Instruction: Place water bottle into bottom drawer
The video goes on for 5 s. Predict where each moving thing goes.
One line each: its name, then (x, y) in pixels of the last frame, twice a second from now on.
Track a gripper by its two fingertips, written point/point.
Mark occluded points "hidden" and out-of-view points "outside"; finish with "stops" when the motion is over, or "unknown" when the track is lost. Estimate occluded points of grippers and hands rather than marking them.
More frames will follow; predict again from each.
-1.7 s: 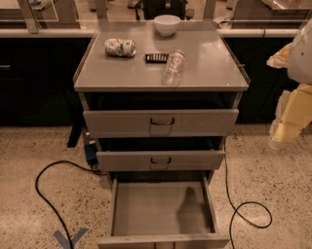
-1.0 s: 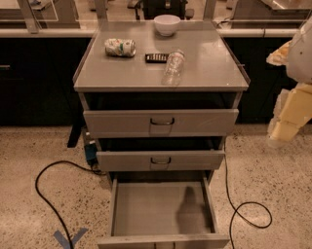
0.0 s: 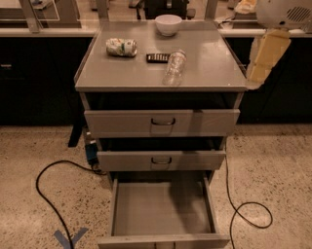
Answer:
robot gripper with yellow fingers: (235, 9)/(251, 88) (219, 4)/(243, 74) (208, 2)/(235, 67) (202, 1)/(229, 64) (195, 0)/(221, 62) (183, 2)/(211, 61) (170, 7)/(205, 63) (169, 17)/(203, 69) (160, 26)/(192, 74) (150, 32)/(185, 77) (144, 39)/(180, 83)

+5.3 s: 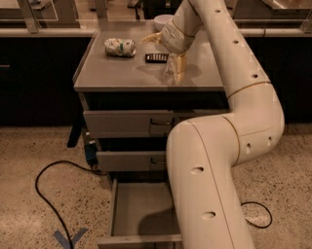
robot gripper with yellow fingers: (140, 41)/(178, 84) (141, 41)/(179, 84) (143, 37)/(178, 82) (143, 46)/(181, 86) (144, 49)/(182, 88) (145, 49)/(182, 87) (146, 49)/(182, 84) (147, 52)/(184, 85) (149, 54)/(186, 85) (151, 57)/(186, 85) (156, 62)/(181, 84)

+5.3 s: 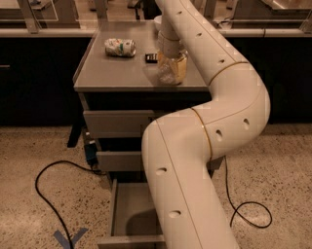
clear plastic water bottle: (172, 67) (163, 58) (145, 37) (125, 17) (117, 8) (113, 18) (112, 29) (117, 59) (120, 96) (120, 120) (120, 128)
robot gripper with yellow fingers: (159, 65)/(178, 83) (150, 55)/(164, 73) (131, 32)/(145, 53) (108, 14)/(118, 35) (99, 6)/(106, 29) (95, 12)/(102, 40) (93, 20)/(101, 51) (98, 50)/(105, 80) (102, 88)/(107, 116) (103, 112)/(106, 139) (103, 120)/(106, 147)

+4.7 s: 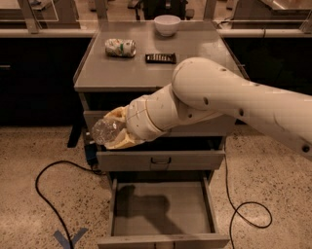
clear plastic water bottle: (120, 128) (122, 138) (128, 166) (142, 190) (146, 196) (146, 196) (147, 192) (151, 192) (153, 194) (154, 195) (156, 196)
robot gripper with yellow fingers: (103, 120)/(106, 147) (106, 129)/(109, 155) (115, 156)/(116, 180) (131, 179)/(130, 200) (135, 186)/(134, 205) (137, 185)/(135, 205) (139, 181)/(137, 200) (146, 182)/(142, 199) (148, 183)/(144, 200) (149, 184)/(146, 201) (151, 186)/(147, 201)

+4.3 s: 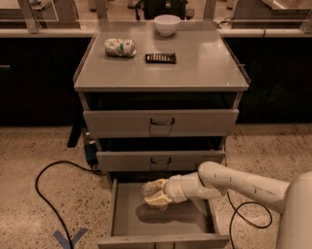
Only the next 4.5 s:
clear plastic water bottle: (154, 195) (155, 196) (157, 196) (158, 197) (157, 200) (157, 205) (157, 209) (158, 211) (157, 213) (145, 214)
robot gripper with yellow fingers: (149, 184)/(145, 200) (150, 185)/(147, 201) (152, 187)/(149, 202) (153, 188)/(150, 202) (152, 191)/(149, 205) (151, 197)/(149, 209) (151, 201)/(149, 212) (151, 202)/(149, 214) (152, 202)/(149, 216) (156, 196)/(151, 224)

